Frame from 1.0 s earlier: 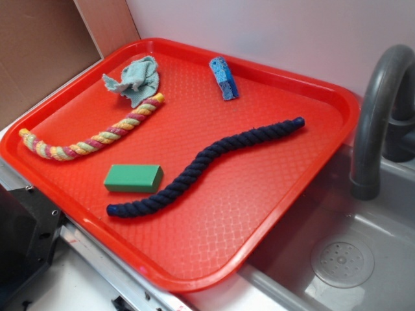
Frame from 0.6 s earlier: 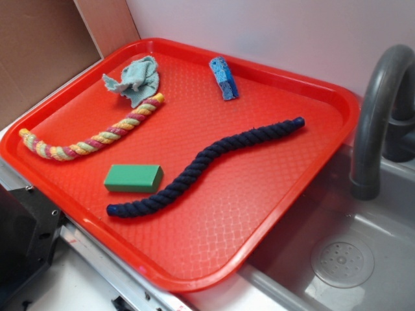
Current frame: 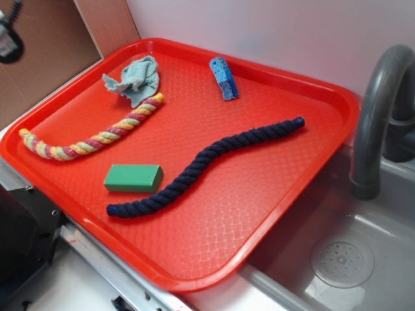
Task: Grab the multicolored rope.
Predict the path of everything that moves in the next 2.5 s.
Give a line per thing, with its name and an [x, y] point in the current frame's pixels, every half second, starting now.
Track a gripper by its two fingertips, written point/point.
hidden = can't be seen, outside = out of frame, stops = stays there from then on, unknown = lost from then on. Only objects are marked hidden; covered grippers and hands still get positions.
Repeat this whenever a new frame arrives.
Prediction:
robot's right gripper: outside/[16, 43] [58, 71]/[78, 95] [88, 98]/[110, 123] [105, 121]/[126, 147] [123, 127]/[136, 145] [127, 130]/[135, 139]

